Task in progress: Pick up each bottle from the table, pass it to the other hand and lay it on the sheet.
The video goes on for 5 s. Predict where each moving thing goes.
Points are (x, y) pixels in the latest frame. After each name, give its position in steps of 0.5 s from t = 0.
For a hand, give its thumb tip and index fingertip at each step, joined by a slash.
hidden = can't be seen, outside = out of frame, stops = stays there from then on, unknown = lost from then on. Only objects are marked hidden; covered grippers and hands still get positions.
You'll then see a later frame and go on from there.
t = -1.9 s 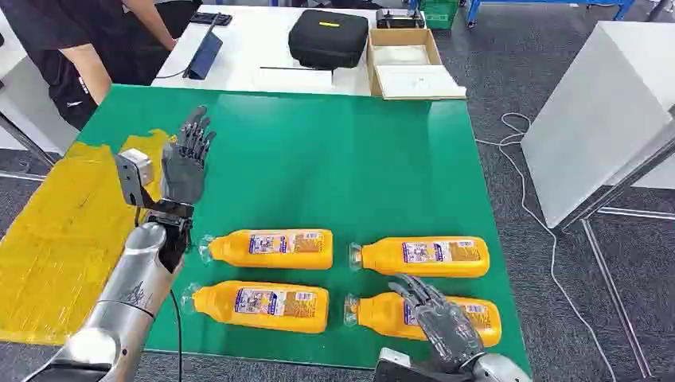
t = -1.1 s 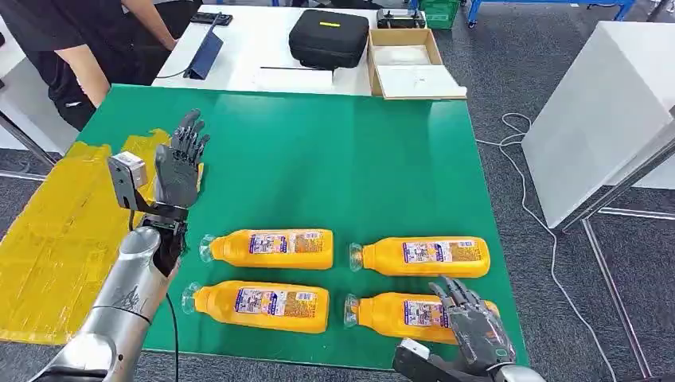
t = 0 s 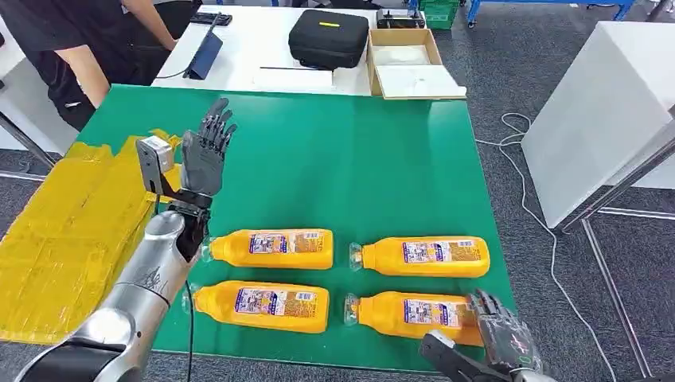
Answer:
orange detergent bottle: (424, 317) (420, 297) (417, 260) (420, 223) (424, 187) (427, 151) (346, 93) (238, 90) (200, 113) (203, 130) (219, 129)
orange detergent bottle: (421, 256) (417, 242) (419, 219) (420, 221) stops
left robot hand: (189, 133)/(223, 99) (188, 139)/(219, 106) (182, 146)/(214, 112) (188, 151)/(206, 114) (194, 157)/(199, 117) (200, 163)/(191, 119) (236, 163)/(220, 112) (261, 159)/(245, 106) (250, 167)/(244, 111) (239, 171)/(243, 113) (241, 158)/(247, 103)
right robot hand: (464, 342)/(468, 294) (456, 314)/(466, 259) (438, 290)/(451, 253) (438, 263)/(459, 222) (438, 236)/(466, 191) (439, 209)/(474, 160) (361, 160)/(400, 114) (273, 173)/(304, 117) (239, 192)/(268, 133) (236, 197)/(261, 142) (246, 194)/(273, 142)

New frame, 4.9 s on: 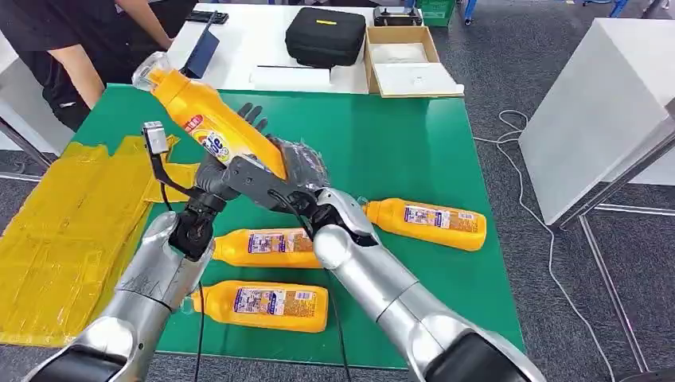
orange detergent bottle: (215, 127) (232, 139) (238, 149) (222, 147) (206, 146) (196, 146) (100, 112) (49, 118) (57, 151) (78, 180) (88, 203)
left robot hand: (241, 160)/(248, 104) (245, 149)/(242, 99) (245, 154)/(238, 114) (222, 146)/(218, 110) (198, 138)/(198, 107) (191, 137)/(190, 107) (107, 121)/(101, 73) (60, 134)/(59, 83) (74, 168)/(78, 119) (100, 196)/(104, 147) (113, 217)/(113, 169)
right robot hand: (245, 192)/(270, 138) (253, 203)/(283, 156) (259, 209)/(289, 167) (287, 202)/(322, 148) (315, 195)/(355, 129) (426, 164)/(449, 93) (432, 167)/(438, 101) (426, 164)/(421, 103) (406, 164)/(400, 107) (394, 174)/(385, 117) (389, 183)/(378, 128)

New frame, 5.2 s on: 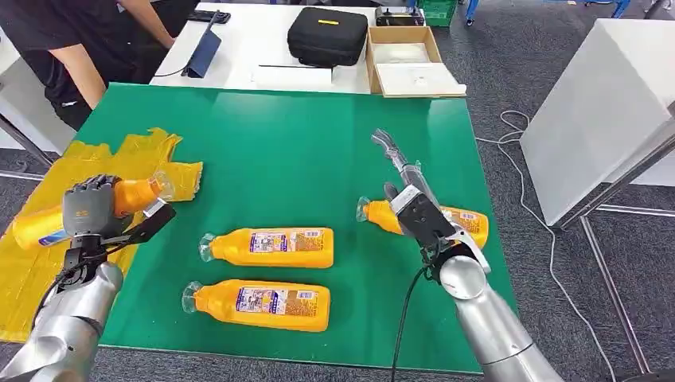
orange detergent bottle: (91, 211) (97, 215) (131, 209) (161, 195) (163, 202) (166, 198) (158, 197) (97, 166) (98, 162) (99, 158) (107, 147)
orange detergent bottle: (424, 224) (424, 224) (424, 224) (424, 224) (424, 224) (424, 224) (424, 224) (429, 223) (416, 200) (403, 178) (377, 156)
left robot hand: (116, 224)/(114, 177) (120, 225)/(120, 181) (135, 217)/(135, 171) (134, 208)/(131, 162) (93, 206)/(77, 165) (72, 146)/(44, 116) (86, 122)/(64, 92) (96, 112)/(79, 85) (100, 117)/(87, 93) (104, 122)/(96, 101) (117, 130)/(112, 109)
right robot hand: (388, 186)/(376, 132) (384, 190)/(371, 138) (374, 193)/(363, 144) (371, 195)/(367, 149) (378, 197)/(395, 150) (422, 198)/(445, 156) (435, 227)/(454, 192) (448, 253)/(466, 212) (436, 236)/(452, 193) (424, 219)/(438, 174) (401, 204)/(413, 156)
human hand on the left: outside outside outside outside outside (42, 169)/(29, 188) (127, 179)/(118, 203) (55, 158)/(47, 179) (62, 151)/(50, 176) (68, 143)/(53, 172) (81, 131)/(65, 161)

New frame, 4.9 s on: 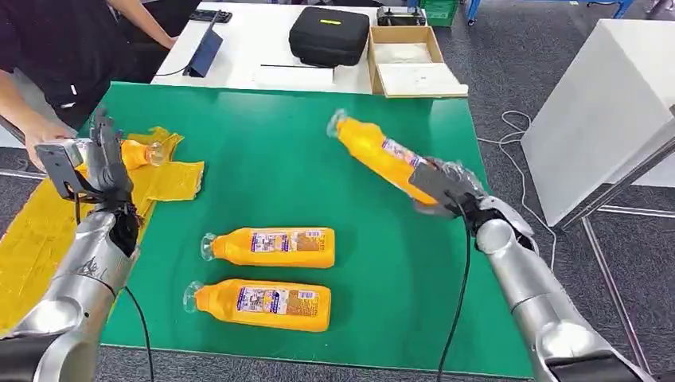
orange detergent bottle: (100, 155) (132, 114) (163, 73) (182, 58) stops
orange detergent bottle: (392, 160) (316, 138) (239, 116) (208, 113) (211, 136) (245, 162) (260, 165) (274, 169) (280, 125) (264, 109) (241, 118)
left robot hand: (107, 127)/(102, 108) (160, 142)/(150, 112) (213, 157)/(197, 116) (236, 163)/(219, 116) (232, 155)/(222, 103) (223, 133)/(214, 84) (229, 129)/(231, 79) (235, 125)/(248, 74) (220, 116)/(256, 82) (231, 125)/(258, 90) (260, 147)/(262, 93)
right robot hand: (415, 206)/(426, 159) (348, 197)/(361, 143) (282, 187)/(296, 127) (253, 187)/(268, 125) (253, 204)/(267, 144) (268, 218)/(291, 172) (281, 223)/(304, 175) (293, 227)/(316, 178) (305, 197)/(325, 140) (292, 187)/(311, 127) (275, 195)/(295, 137)
human hand on the left: (74, 137)/(55, 169) (109, 107)/(105, 132) (144, 77)/(154, 95) (149, 59)/(160, 71) (129, 42)/(132, 51) outside outside outside (103, 108)/(108, 119) outside outside

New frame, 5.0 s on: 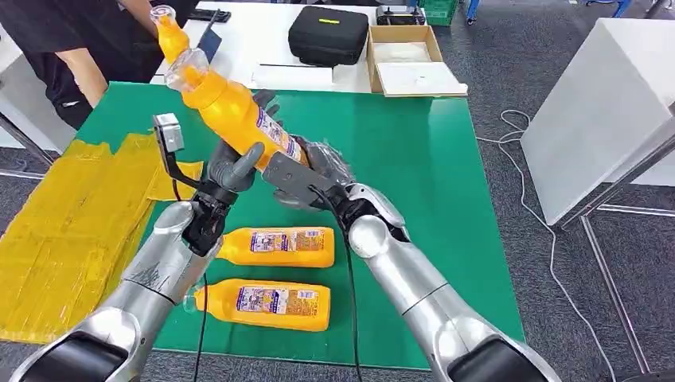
orange detergent bottle: (241, 118) (241, 119) (241, 125) (229, 127) (202, 121) (149, 100) (122, 116) (74, 209) (111, 221) (163, 196) (169, 207)
left robot hand: (260, 147)/(262, 93) (270, 156)/(264, 94) (270, 160)/(264, 107) (251, 152)/(249, 106) (219, 135)/(209, 96) (181, 119)/(126, 92) (146, 143)/(104, 102) (97, 224)/(94, 178) (124, 238)/(125, 194) (133, 216)/(135, 178) (102, 213)/(93, 178)
right robot hand: (275, 195)/(295, 137) (274, 197)/(294, 140) (274, 202)/(295, 146) (299, 193)/(324, 136) (341, 176)/(369, 121) (376, 163)/(391, 122) (370, 160)/(379, 122) (349, 170)/(355, 131) (344, 180)/(351, 142) (334, 191)/(340, 154) (292, 233)/(293, 183)

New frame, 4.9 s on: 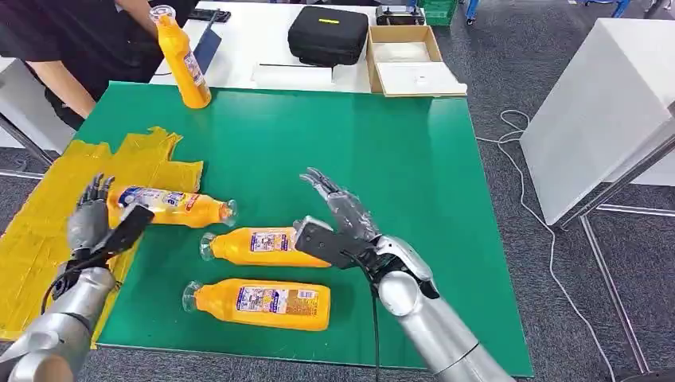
orange detergent bottle: (169, 207) (169, 208) (167, 211) (104, 191) (41, 171) (47, 146) (98, 116) (150, 86) (160, 80) stops
orange detergent bottle: (257, 305) (257, 305) (257, 305) (257, 302) (257, 300) (258, 283) (258, 258) (258, 233) (261, 205) (263, 177) (253, 151)
left robot hand: (118, 214)/(112, 177) (38, 206)/(19, 181) (44, 190)/(23, 167) (44, 183)/(23, 160) (44, 177)/(23, 154) (49, 170)/(30, 148) (56, 163)/(41, 144) (64, 155)/(52, 139) (107, 164)/(89, 137) (158, 177)/(132, 135) (200, 181)/(169, 130)
right robot hand: (297, 224)/(302, 175) (269, 270)/(257, 216) (268, 310)/(254, 237) (269, 315)/(256, 254) (270, 320)/(258, 270) (272, 309)/(263, 262) (275, 289)/(271, 239) (279, 268)/(279, 216) (285, 244)/(283, 189) (292, 219)/(287, 161) (284, 196)/(279, 136)
human hand on the left: outside (65, 151)/(51, 165) (104, 169)/(83, 208) (85, 164)/(67, 194) (65, 160)/(51, 180) (70, 140)/(60, 155) (93, 110)/(87, 123) (115, 80)/(114, 91) outside outside outside

